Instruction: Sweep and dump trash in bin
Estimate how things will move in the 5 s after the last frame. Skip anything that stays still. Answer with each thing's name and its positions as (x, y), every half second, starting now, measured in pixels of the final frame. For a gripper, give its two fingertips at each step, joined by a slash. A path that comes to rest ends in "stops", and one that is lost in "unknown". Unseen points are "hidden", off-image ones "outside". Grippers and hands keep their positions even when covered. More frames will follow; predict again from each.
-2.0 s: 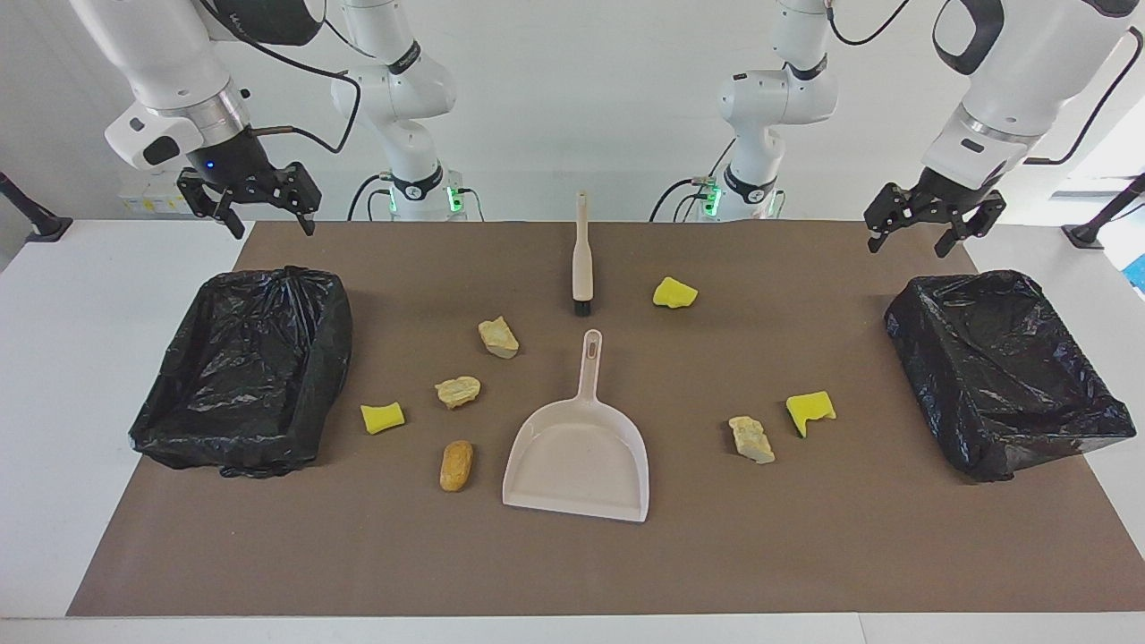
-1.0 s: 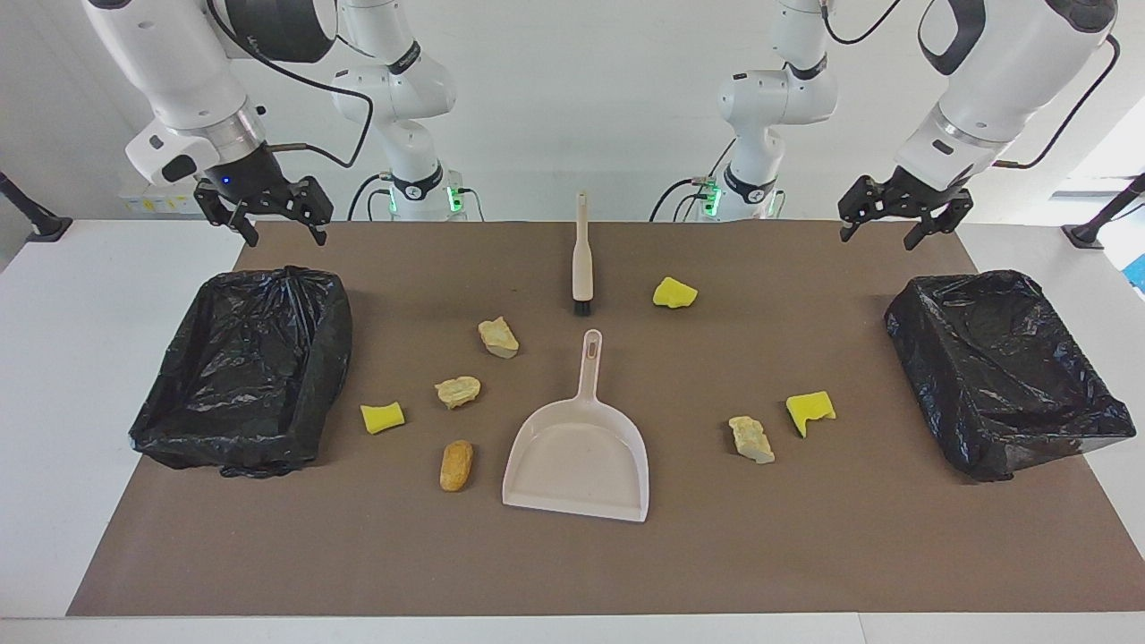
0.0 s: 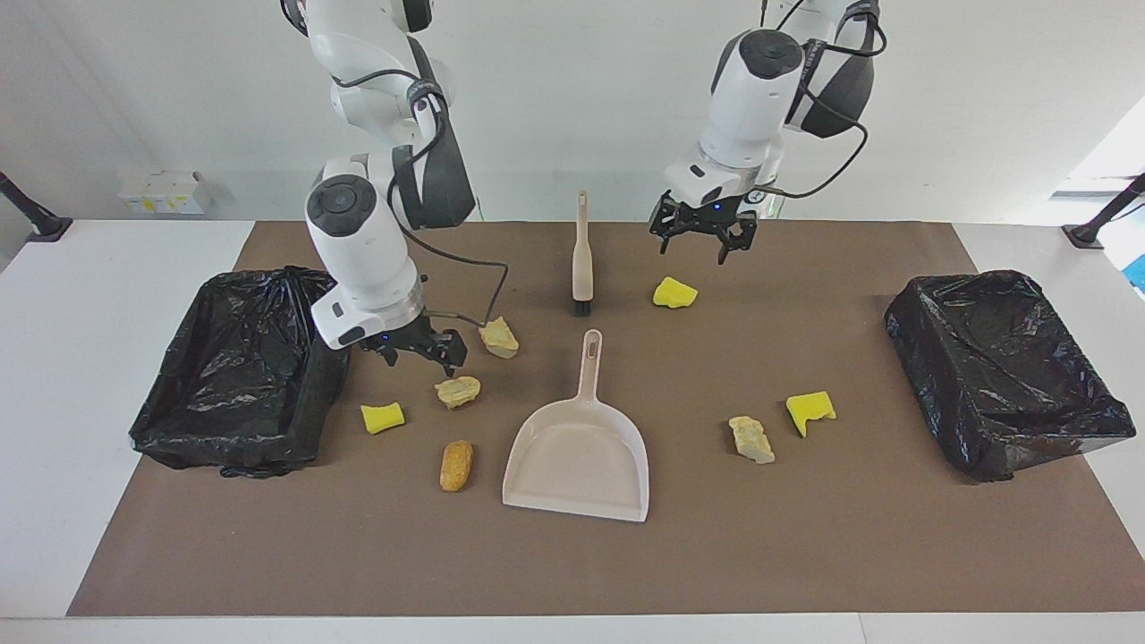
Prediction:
beige dustpan: (578, 447) (578, 447) (578, 447) (578, 447) (578, 447) (567, 448) (564, 448) (534, 424) (527, 383) (544, 341) (562, 322)
beige hand brush: (581, 261) (581, 261) (581, 261) hidden hidden hidden (599, 256) (660, 286) (772, 334) (846, 377) (826, 399)
robot's left gripper: (666, 252)/(719, 261) (593, 237)/(640, 246) (564, 226)/(605, 236) (562, 223)/(601, 233) (562, 227)/(597, 235) (574, 233)/(585, 235) (586, 226)/(597, 227) (641, 246)/(654, 246) (758, 304)/(772, 303) (846, 336)/(860, 337) (827, 366)/(841, 368)
robot's right gripper: (394, 361)/(447, 371) (465, 381)/(517, 393) (505, 381)/(555, 394) (559, 362)/(608, 375) (566, 367)/(614, 379) (580, 372)/(597, 377) (565, 378)/(583, 380) (509, 342)/(529, 337) (457, 323)/(472, 311) (464, 320)/(471, 304) (485, 313)/(488, 299)

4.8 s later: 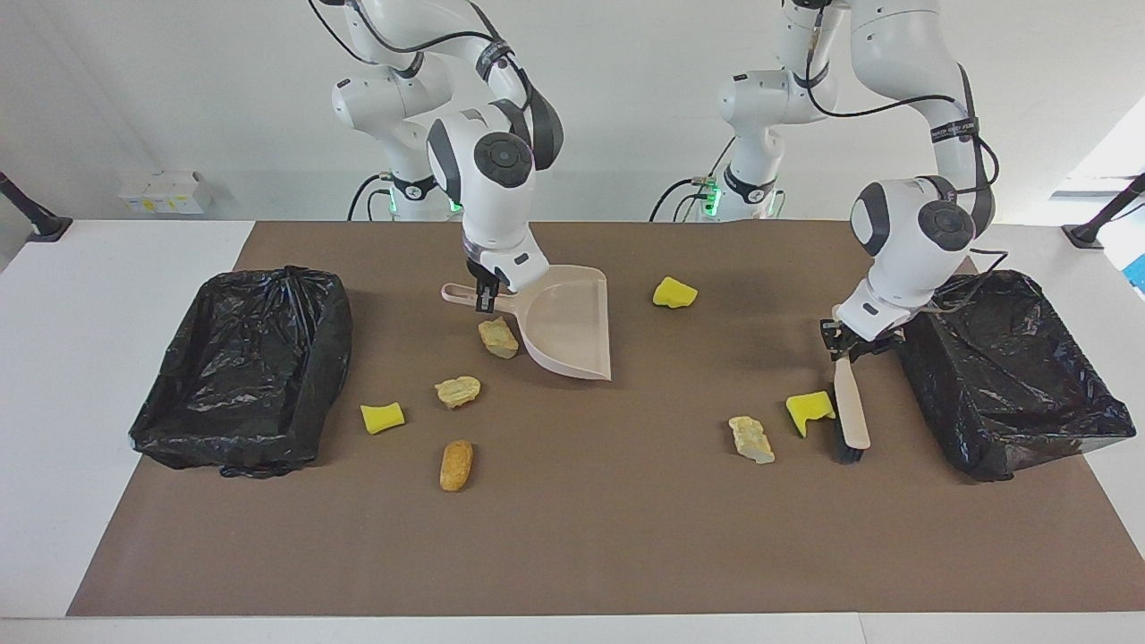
beige dustpan: (558, 318) (570, 328) stops
beige hand brush: (848, 397) (788, 402) (718, 383) (722, 388) (699, 409) (682, 368) (718, 365) (665, 344) (622, 320) (635, 296) (665, 263)
notched yellow sponge piece: (810, 411) (755, 401) (689, 377) (677, 371) (676, 370) (666, 355) (670, 359) (621, 338) (583, 322) (577, 317) (573, 315)
croissant piece: (751, 438) (740, 437) (669, 426) (662, 421) (659, 420) (636, 388) (645, 391) (607, 371) (582, 357) stops
robot's left gripper: (835, 359)/(849, 360) (784, 363)/(797, 366) (727, 343)/(740, 348) (735, 343)/(748, 349) (722, 379)/(735, 386) (707, 330)/(718, 338) (732, 316)/(745, 320) (686, 320)/(699, 325) (621, 272)/(633, 277) (615, 263)/(627, 261) (634, 231)/(644, 224)
robot's right gripper: (484, 311)/(487, 296) (502, 316)/(504, 302) (514, 325)/(518, 311) stops

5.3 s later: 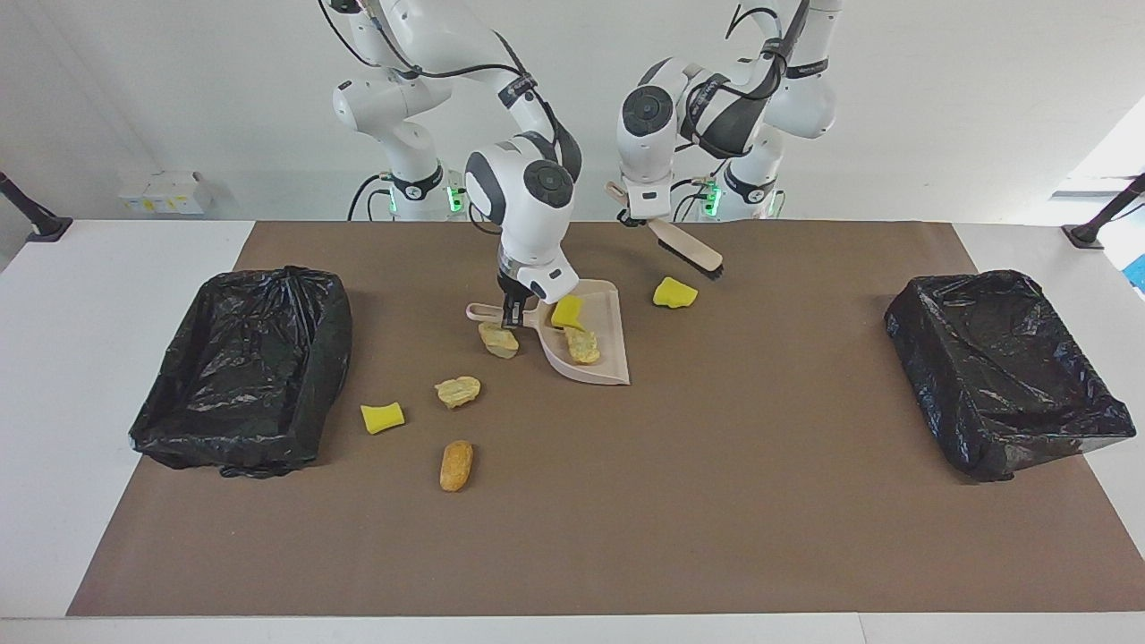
beige dustpan: (574, 331) (574, 331) (574, 331) (574, 331) (570, 331) (557, 329) (499, 315) (366, 307) (227, 302) (167, 303) (150, 308)
beige hand brush: (678, 240) (675, 260) (663, 280) (633, 291) (619, 297) (646, 307) (625, 284) (605, 265) stops
yellow sponge chunk: (675, 293) (673, 295) (646, 308) (601, 316) (579, 319) (577, 322) (520, 309) (386, 300) (252, 296) (199, 297) (209, 307)
notched yellow sponge piece: (567, 313) (567, 313) (567, 313) (564, 314) (556, 314) (549, 310) (492, 292) (362, 283) (227, 280) (168, 280) (171, 289)
croissant piece: (581, 345) (581, 345) (581, 345) (580, 346) (574, 347) (562, 347) (496, 332) (354, 325) (214, 319) (166, 318) (186, 329)
robot's left gripper: (638, 223)/(646, 214) (638, 238)/(646, 231) (639, 254)/(650, 252) (613, 262)/(625, 263) (603, 267)/(615, 268) (634, 276)/(646, 276) (617, 250)/(630, 251) (581, 227)/(592, 227) (582, 232)/(600, 231) (604, 262)/(645, 256) (654, 278)/(700, 278)
robot's right gripper: (507, 327)/(508, 313) (506, 328)/(507, 314) (506, 327)/(507, 313) (505, 326)/(507, 313) (505, 326)/(507, 312) (493, 323)/(496, 309) (429, 292)/(436, 277) (270, 279)/(281, 263) (128, 270)/(143, 256) (54, 269)/(67, 254) (40, 282)/(49, 266)

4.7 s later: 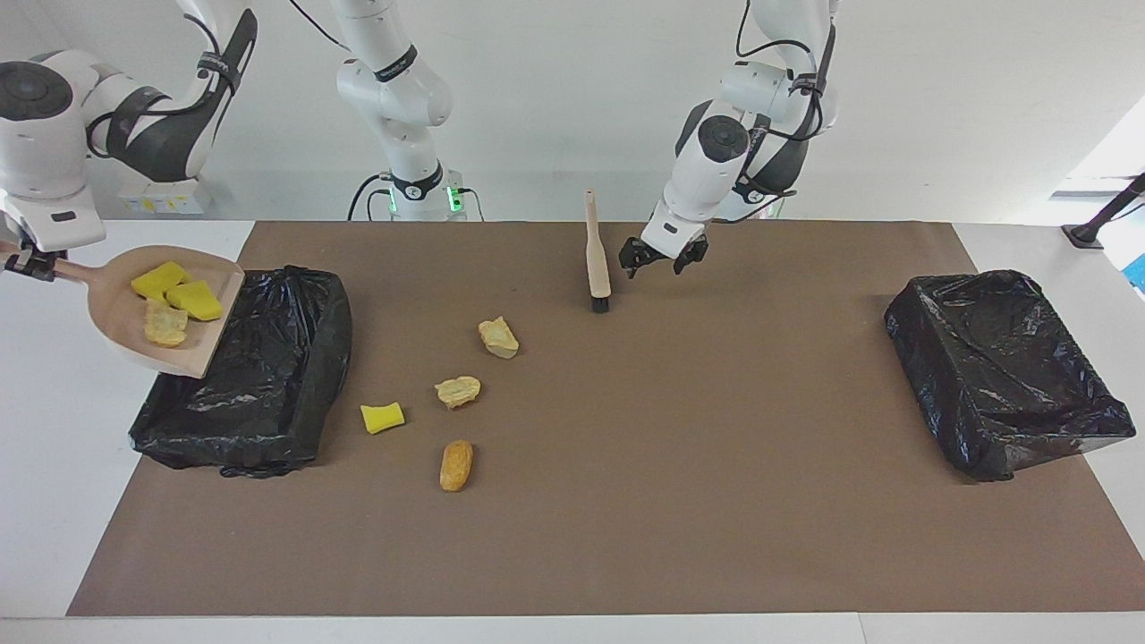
beige dustpan: (156, 306) (145, 309) (136, 314) (128, 296) (192, 298) (333, 357) (464, 398) (565, 430) (622, 436) stops
yellow sponge chunk: (193, 301) (225, 313) (248, 321) (251, 323) hidden (249, 324) stops
notched yellow sponge piece: (159, 281) (183, 297) (209, 318) (218, 332) hidden (215, 334) stops
croissant piece: (165, 322) (207, 336) (231, 368) (233, 392) stops
robot's left gripper: (630, 277)/(673, 273) (688, 283)/(737, 285) (794, 274)/(848, 278) (860, 257)/(918, 256) (872, 227)/(929, 226) (884, 218)/(941, 216) stops
robot's right gripper: (44, 276)/(55, 260) (31, 286)/(39, 268) (27, 295)/(33, 277) outside (82, 248)/(98, 234) (266, 291)/(286, 282) (434, 324)/(453, 320) (552, 348)/(571, 348) (615, 363)/(632, 363) (595, 367)/(637, 365) (577, 321)/(628, 317)

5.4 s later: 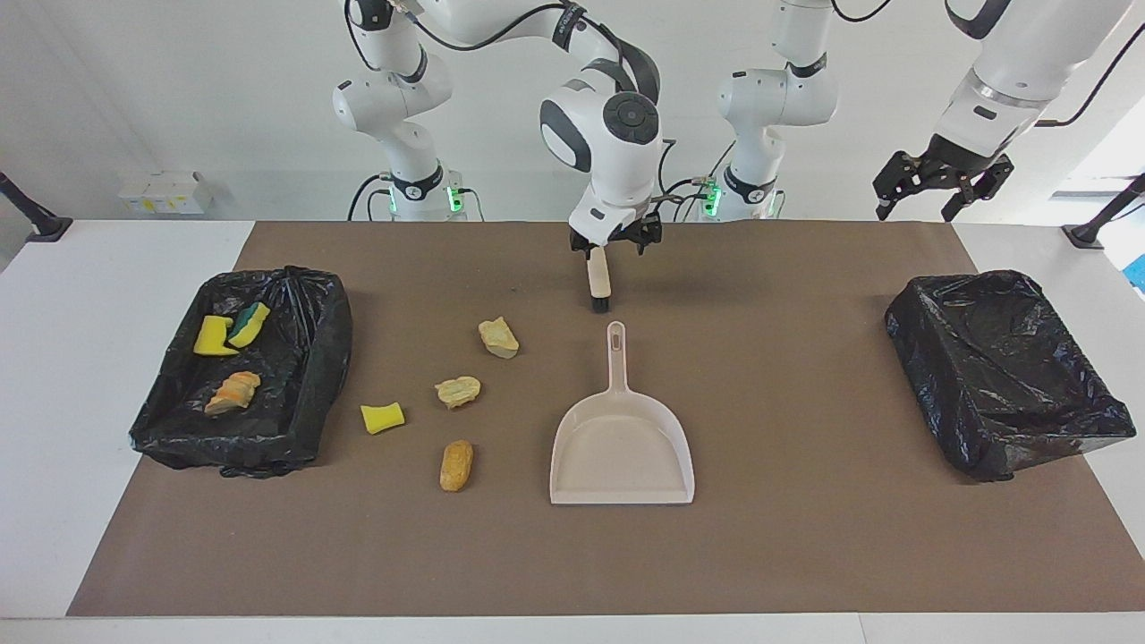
beige hand brush: (598, 259) (598, 259) (598, 259) (598, 263) (567, 265) (483, 285) (389, 354) (407, 385) (409, 374) (399, 353) (404, 391)
small yellow sponge piece: (381, 417) (381, 417) (381, 417) (381, 417) (381, 417) (381, 417) (381, 417) (390, 412) (423, 405) (462, 399) (462, 399)
pale bread piece: (458, 390) (458, 390) (458, 390) (458, 390) (458, 390) (458, 390) (458, 390) (458, 390) (478, 389) (505, 388) (507, 385)
robot's left gripper: (884, 215)/(945, 215) (884, 215)/(945, 215) (822, 246)/(886, 254) (759, 301)/(820, 314) (664, 364)/(718, 379) (605, 354)/(657, 364) (581, 348)/(630, 357) (584, 348)/(628, 354) (593, 353)/(620, 356) (606, 360)/(623, 362) (634, 371)/(648, 372)
robot's right gripper: (589, 259)/(637, 254) (577, 222)/(618, 217) (574, 210)/(610, 206) (588, 218)/(599, 217) (574, 215)/(586, 215) (476, 223)/(489, 224) (375, 290)/(389, 291) (381, 333)/(395, 333) (438, 318)/(451, 317) (384, 280)/(399, 278) (372, 334)/(387, 331)

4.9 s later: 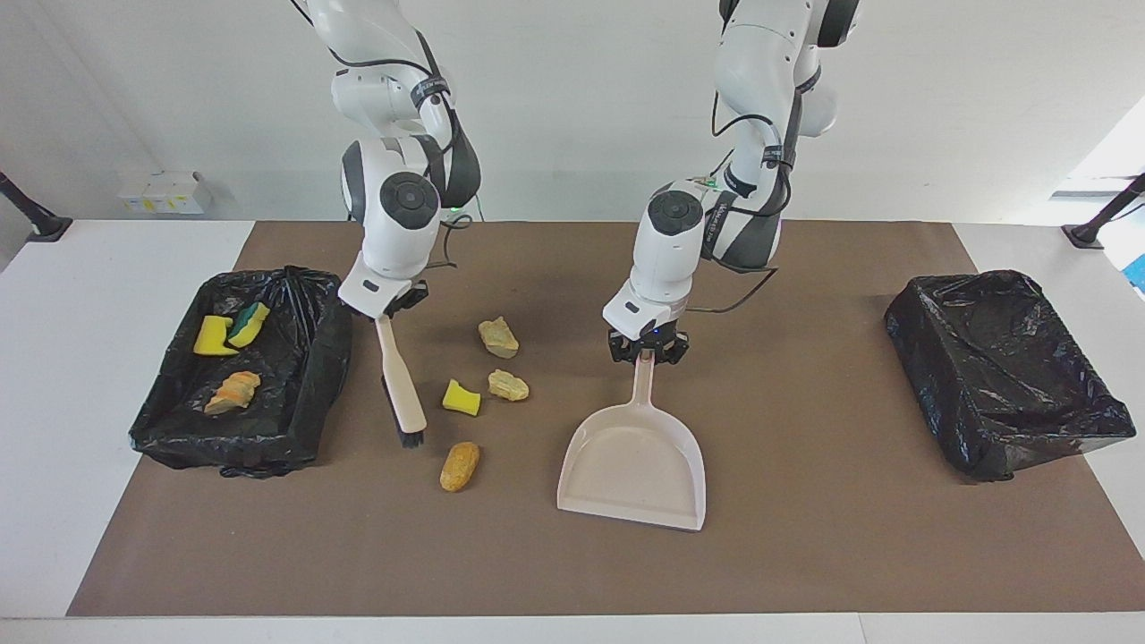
beige dustpan: (635, 456) (635, 456) (632, 456) (647, 460) (685, 442) (696, 396) (672, 380) (643, 380) (619, 384) (615, 379) (610, 374)
beige hand brush: (401, 381) (416, 431) (426, 436) (448, 379) (382, 366) (430, 362) (475, 355) (510, 346) (546, 334) (506, 331) (466, 328)
small yellow sponge piece: (462, 399) (462, 399) (462, 399) (468, 382) (466, 384) (465, 385) (494, 381) (531, 374) (569, 368) (579, 362) (588, 357)
pale bread piece: (508, 385) (505, 386) (505, 386) (511, 383) (512, 383) (512, 383) (521, 383) (546, 387) (572, 393) (572, 384) (571, 375)
pale bread chunk: (499, 336) (499, 336) (499, 336) (499, 336) (499, 336) (499, 336) (504, 335) (515, 330) (526, 324) stops
brown bread roll: (460, 465) (460, 465) (465, 459) (492, 411) (494, 408) (494, 408) (500, 410) (508, 413) stops
robot's left gripper: (636, 371)/(643, 371) (615, 373)/(651, 375) (623, 376)/(640, 378) (644, 376)/(662, 378) (709, 356)/(726, 363) (746, 320)/(761, 331) (749, 320)/(759, 335) (705, 344)/(712, 358) (694, 348)/(700, 362) (685, 354)/(690, 368) (686, 351)/(689, 365)
robot's right gripper: (372, 316)/(387, 314) (378, 374)/(392, 370) (385, 378)/(399, 373) (407, 317)/(421, 312) (371, 296)/(386, 297) (430, 299)/(444, 300) (486, 294)/(498, 296) (522, 294)/(534, 296) (565, 277)/(577, 278) (567, 247)/(580, 249) (447, 262)/(461, 262)

